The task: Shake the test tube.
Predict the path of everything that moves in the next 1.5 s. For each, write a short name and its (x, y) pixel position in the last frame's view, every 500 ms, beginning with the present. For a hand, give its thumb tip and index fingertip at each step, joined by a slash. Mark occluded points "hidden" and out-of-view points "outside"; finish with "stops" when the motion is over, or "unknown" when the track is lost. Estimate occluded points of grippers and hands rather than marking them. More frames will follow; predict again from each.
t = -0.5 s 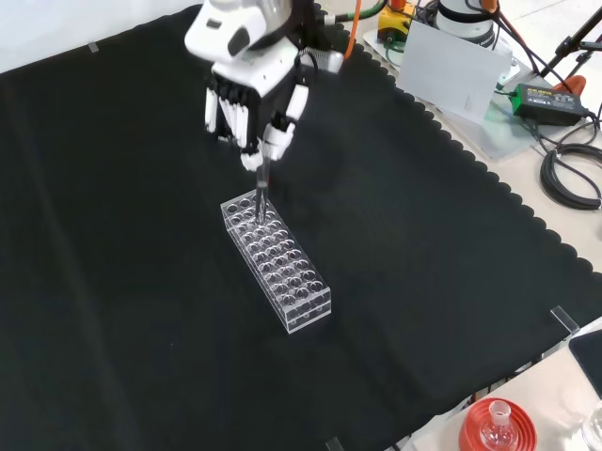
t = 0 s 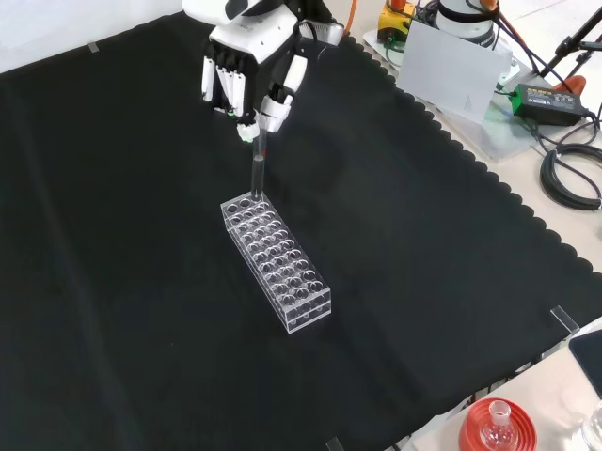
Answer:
clear glass test tube: (259, 156) (285, 171) (303, 178) (246, 139)
white five-fingered robot hand: (265, 124)/(250, 134) (291, 136)/(276, 146) (310, 140)/(295, 151) (254, 104)/(238, 114)

